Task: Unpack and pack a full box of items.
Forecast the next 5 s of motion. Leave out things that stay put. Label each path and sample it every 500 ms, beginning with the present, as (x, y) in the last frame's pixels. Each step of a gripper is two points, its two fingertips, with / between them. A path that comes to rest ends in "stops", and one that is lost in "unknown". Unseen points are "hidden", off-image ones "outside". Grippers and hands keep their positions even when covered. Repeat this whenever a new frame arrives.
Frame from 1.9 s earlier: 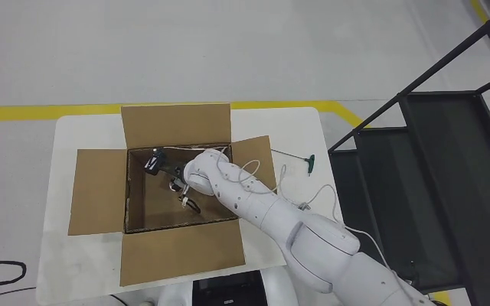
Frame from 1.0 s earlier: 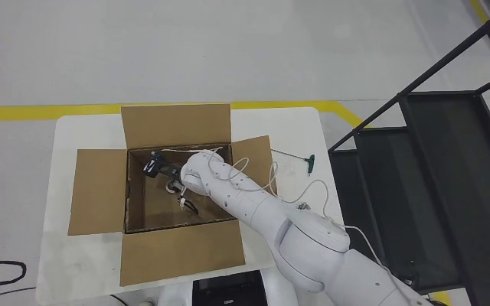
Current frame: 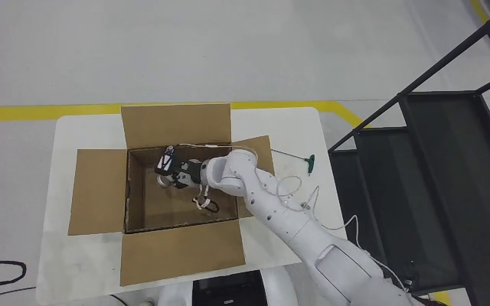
small white tape roll: (164, 180) (177, 186) (190, 192) (210, 195) (256, 181) (303, 167) (306, 175) (299, 175) (301, 175) (301, 180) (300, 187)
robot's right gripper: (165, 174)/(165, 174) (185, 185)/(185, 184) (200, 191)/(200, 190) (200, 191)/(200, 190) (230, 179)/(230, 178) (310, 155)/(310, 154) (307, 175)/(307, 175) (300, 170)/(301, 169) (305, 171)/(305, 171) (303, 177)/(304, 177) (294, 190)/(317, 170)

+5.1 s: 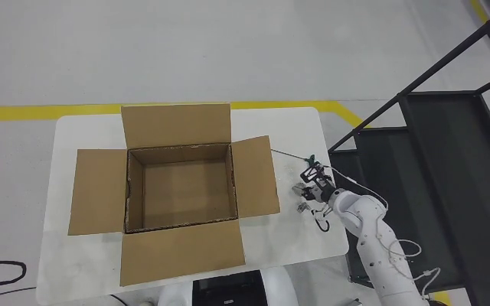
small white tape roll: (299, 188) (300, 189) (300, 189) (300, 189) (300, 189) (300, 189) (300, 189) (303, 187) (303, 178) (290, 172) (236, 180)
robot's right gripper: (291, 191)/(317, 169) (304, 194)/(324, 168) (303, 198)/(318, 168) (301, 192)/(323, 165) (288, 196)/(311, 175) (301, 186)/(311, 178) (298, 189)/(308, 182) (303, 184)/(304, 183) (316, 174)/(316, 174) (287, 164)/(288, 164) (233, 174)/(233, 173)

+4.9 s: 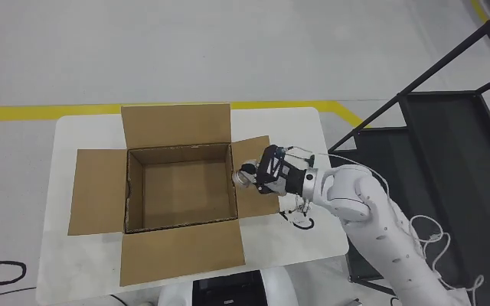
small white tape roll: (240, 179) (224, 182) (215, 174) (212, 165) stops
robot's right gripper: (240, 172)/(240, 171) (225, 178)/(225, 177) (212, 216)/(226, 169) (289, 206)/(299, 162) (292, 203)/(314, 174) (293, 208)/(318, 185) (290, 218)/(313, 193) (294, 209)/(307, 195) (303, 195)/(303, 194) (300, 221)/(312, 196) (295, 232)/(309, 194)

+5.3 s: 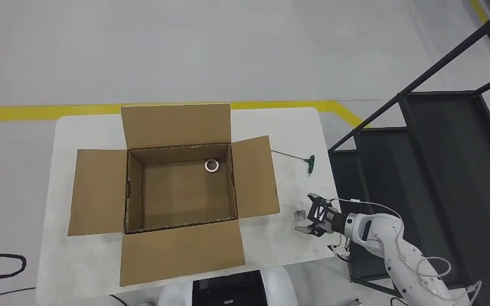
small metal fitting: (300, 214) (300, 214) (300, 214) (300, 214) (300, 214) (300, 214) (300, 213) (291, 212) (272, 215) (252, 219) (211, 186)
robot's left gripper: outside (53, 186)/(27, 175) (34, 161)/(1, 145) (30, 146)/outside stops
robot's right gripper: (295, 232)/(309, 194) (295, 232)/(309, 194) (295, 232)/(309, 194) (295, 232)/(309, 194) (289, 229)/(303, 195) (293, 227)/(306, 196) (296, 210)/(297, 209) (300, 208)/(301, 206) (301, 192)/(302, 189) (245, 223)/(245, 219) (206, 189)/(207, 186)

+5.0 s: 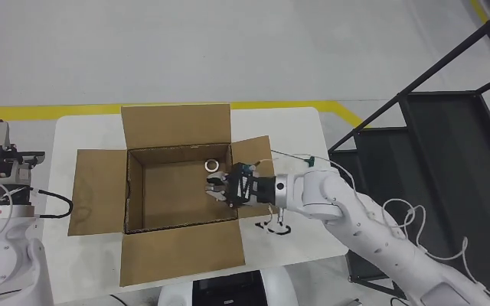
small metal fitting: (211, 186) hidden hidden hidden (220, 203) stops
green T-handle hex key: (299, 159) (299, 159) (299, 159) (299, 159) (299, 159) (298, 159) (298, 160) (294, 168) (302, 154) (316, 140) (335, 127)
robot's right gripper: (206, 189)/(207, 186) (198, 183)/(201, 172) (216, 226)/(219, 170) (296, 181)/(309, 139) (290, 176)/(313, 149) (293, 171)/(318, 157) (293, 171)/(318, 162) (305, 167)/(307, 166) (310, 158)/(311, 158) (328, 143)/(329, 143) (350, 131)/(351, 131)

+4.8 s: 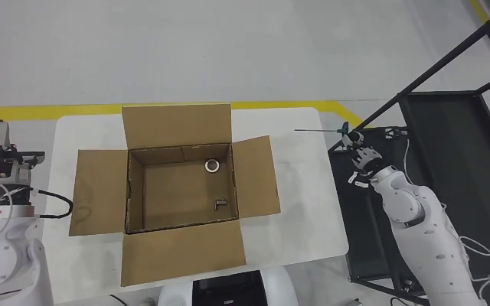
green T-handle hex key: (330, 131) (341, 122) (263, 154) (211, 182) (194, 192) (198, 193) stops
brown cardboard box: (180, 190) (180, 190) (180, 190) (180, 190) (180, 190) (180, 190) (180, 190) (180, 190) (181, 191) (187, 191) (191, 191)
robot's left gripper: (30, 146)/outside (30, 146)/outside (30, 146)/outside (15, 150)/outside (22, 152)/outside (30, 157)/(15, 128) (5, 184)/outside (59, 194)/(58, 158) (88, 190)/(85, 161) (108, 186)/(96, 164) (134, 183)/(127, 164)
robot's right gripper: (343, 135)/(344, 135) (355, 126)/(356, 125) (284, 142)/(285, 141) (226, 169)/(226, 168) (204, 185)/(215, 166) (218, 232)/(228, 181) (297, 188)/(283, 158) (284, 188)/(272, 169) (274, 216)/(257, 185) (271, 232)/(250, 197) (266, 253)/(238, 213)

